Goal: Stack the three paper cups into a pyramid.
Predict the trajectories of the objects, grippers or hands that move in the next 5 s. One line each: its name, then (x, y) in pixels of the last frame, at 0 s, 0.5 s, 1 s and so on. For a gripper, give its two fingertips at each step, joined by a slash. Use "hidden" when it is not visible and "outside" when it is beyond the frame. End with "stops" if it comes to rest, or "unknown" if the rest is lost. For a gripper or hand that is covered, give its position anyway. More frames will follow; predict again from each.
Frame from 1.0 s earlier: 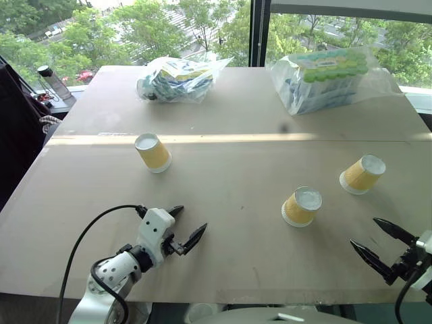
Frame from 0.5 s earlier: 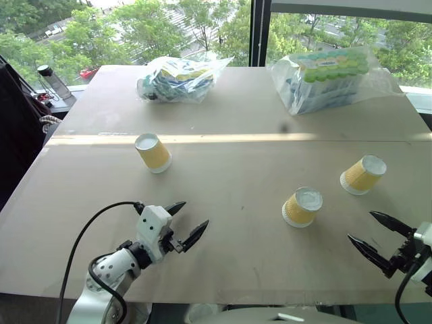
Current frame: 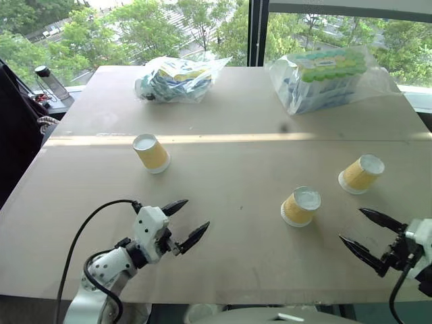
yellow paper cup: (301, 207) (301, 207) (301, 207) (262, 165) (244, 157) stops
yellow paper cup: (362, 174) (362, 174) (362, 174) (358, 172) (356, 171) (356, 171) (356, 171) (356, 171) (349, 168) (289, 159) (275, 159)
yellow paper cup: (151, 153) (151, 153) (151, 153) (148, 155) (144, 156) (144, 156) (144, 156) (144, 156) (142, 157) (145, 155) (146, 155)
left gripper: (188, 200)/(210, 221) (221, 189)/(230, 230) (227, 194)/(231, 238) (196, 176)/(217, 196) (194, 172)/(218, 189) (238, 172)/(257, 201) (244, 167)/(259, 199) (243, 168)/(258, 199) (237, 168)/(254, 196) (218, 171)/(241, 192) (206, 172)/(232, 191)
right gripper: (339, 236)/(358, 209) (298, 212)/(317, 186) (292, 205)/(311, 188) (251, 163)/(270, 148) (229, 153)/(248, 134) (298, 165)/(327, 146) (349, 157)/(383, 151) (348, 158)/(377, 155) (344, 155)/(368, 151) (282, 149)/(302, 141) (269, 155)/(289, 143)

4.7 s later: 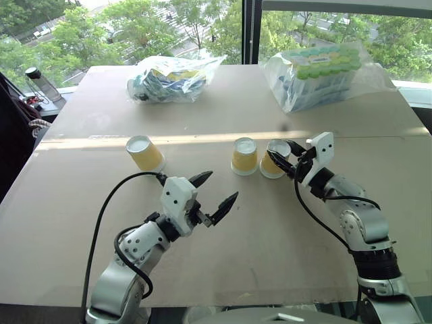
yellow paper cup: (146, 155) (146, 155) (146, 155) (150, 153) (150, 150) (151, 149) (151, 150) (149, 150) (190, 133) (230, 117) (256, 117)
left gripper: (213, 171)/(238, 192) (201, 173)/(228, 190) (189, 174)/(219, 189) (145, 158)/(179, 163) (135, 145)/(169, 147) (123, 144)/(159, 146) (122, 142)/(157, 142) (131, 135)/(163, 133) (181, 114)/(207, 121) (230, 93)/(252, 109) (262, 92)/(279, 114)
right gripper: (267, 150)/(285, 140) (271, 158)/(291, 144) (275, 166)/(297, 148) (291, 189)/(308, 160) (295, 189)/(312, 156) (292, 191)/(309, 156) (290, 191)/(307, 157) (288, 191)/(305, 157) (305, 193)/(326, 160) (321, 194)/(347, 164) (332, 195)/(360, 167)

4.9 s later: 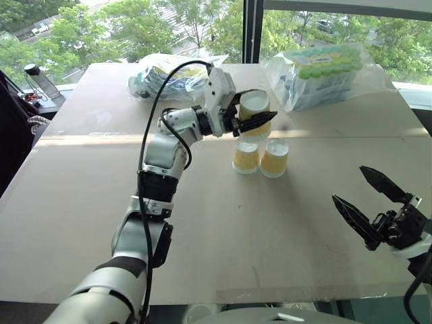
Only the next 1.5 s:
yellow paper cup: (255, 115) (261, 121) (268, 127) (271, 130)
left gripper: (261, 90)/(277, 113) (269, 97)/(283, 119) (277, 104)/(289, 125) (281, 105)/(297, 132)

